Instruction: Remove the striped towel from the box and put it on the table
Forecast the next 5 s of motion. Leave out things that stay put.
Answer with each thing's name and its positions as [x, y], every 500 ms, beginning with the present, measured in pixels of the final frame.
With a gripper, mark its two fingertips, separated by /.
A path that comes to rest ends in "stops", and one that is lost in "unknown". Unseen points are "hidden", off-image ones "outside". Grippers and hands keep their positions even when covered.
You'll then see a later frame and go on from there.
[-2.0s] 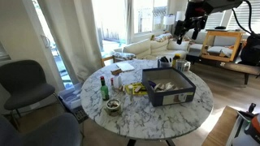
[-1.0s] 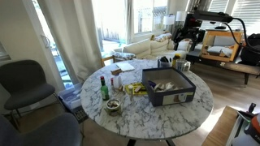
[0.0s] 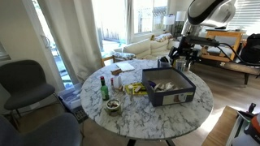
striped towel: [167, 88] [167, 88] [167, 88] [167, 88] [167, 88] [167, 88] [167, 88] [167, 88] [167, 87] [164, 84] [160, 79]
gripper: [186, 67]/[172, 66] [185, 74]/[171, 74] [181, 77]/[168, 76] [179, 85]/[167, 83] [179, 86]/[166, 84] [179, 89]/[166, 88] [176, 90]/[167, 89] [171, 90]/[169, 90] [168, 88]/[167, 88] [163, 75]/[162, 75] [162, 71]/[162, 71]

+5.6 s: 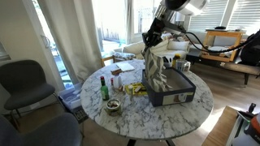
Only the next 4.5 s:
striped towel: [155, 73] [141, 58] [130, 41] [129, 35] [136, 38] [136, 59] [136, 74] [135, 87] [134, 96] [136, 100]
gripper: [146, 51]/[146, 51] [135, 29]/[135, 29] [130, 11]/[130, 10] outside outside [138, 26]/[138, 26] [138, 36]/[138, 35] [135, 57]/[135, 56] [136, 67]/[136, 67] [140, 70]/[140, 70]

